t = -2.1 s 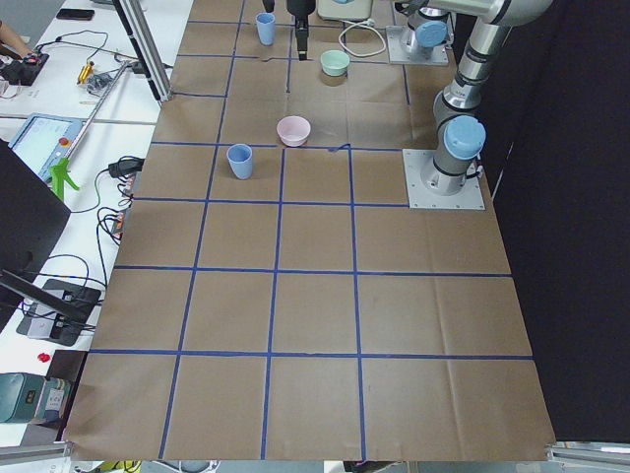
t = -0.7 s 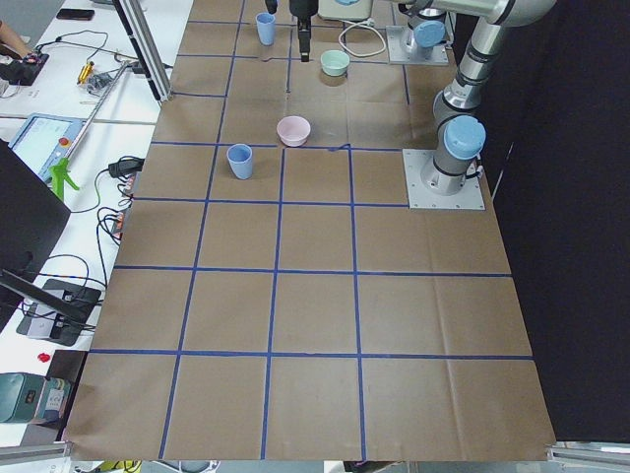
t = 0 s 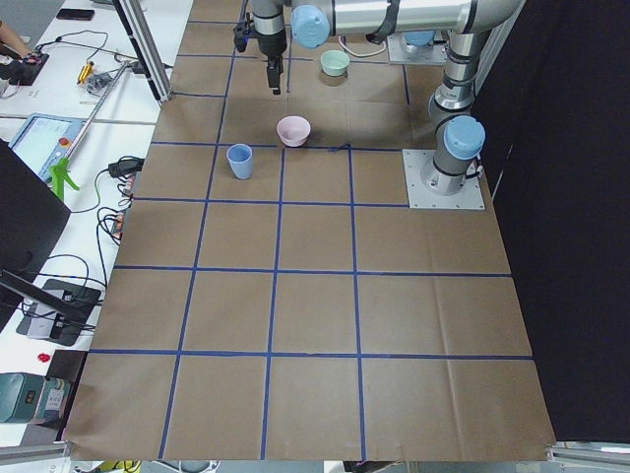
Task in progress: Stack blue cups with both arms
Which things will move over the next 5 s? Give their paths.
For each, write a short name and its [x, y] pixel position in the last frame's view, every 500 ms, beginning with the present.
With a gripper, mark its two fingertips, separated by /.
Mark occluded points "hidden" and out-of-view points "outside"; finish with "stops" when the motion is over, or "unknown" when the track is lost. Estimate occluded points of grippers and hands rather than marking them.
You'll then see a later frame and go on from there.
blue cup: [240, 162] [240, 162] [240, 162] [240, 162] [240, 147] [241, 131] [243, 115] [251, 95] [254, 84] stops
robot's left gripper: [277, 94]/[280, 74] [253, 124]/[256, 104] [249, 144]/[252, 125] [245, 154]/[248, 136] [247, 154]/[249, 144] [243, 140]/[243, 139] [245, 101]/[245, 101] [253, 80]/[253, 80] [257, 76]/[257, 71] [256, 71]/[257, 54] [271, 70]/[275, 53]
robot's right gripper: outside outside [268, 13]/[270, 2] [267, 19]/[270, 8] [269, 22]/[271, 14] [270, 19]/[270, 18] [266, 6]/[266, 5] outside outside outside outside

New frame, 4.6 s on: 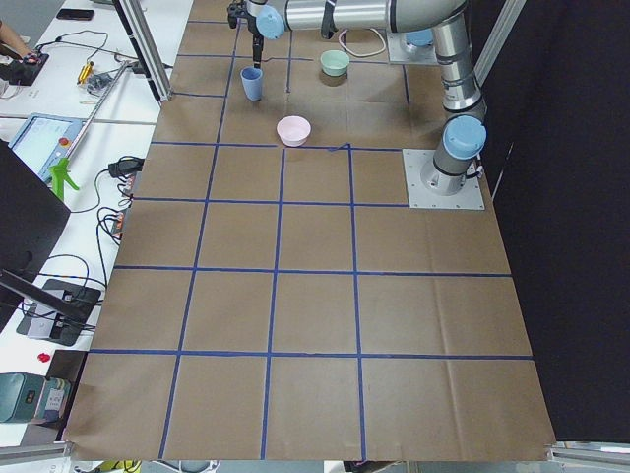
blue cup: hidden hidden [250, 16] [251, 36] [251, 55] [251, 62] [251, 67] stops
robot's left gripper: [258, 68]/[260, 52] [278, 72]/[281, 54] [296, 62]/[296, 43] stops
robot's right gripper: outside outside [253, 6]/[253, 5] [253, 32]/[253, 32] [256, 46]/[257, 45] [256, 52]/[257, 51] [257, 57]/[257, 56] [253, 60]/[257, 54] [246, 42]/[254, 29] outside outside

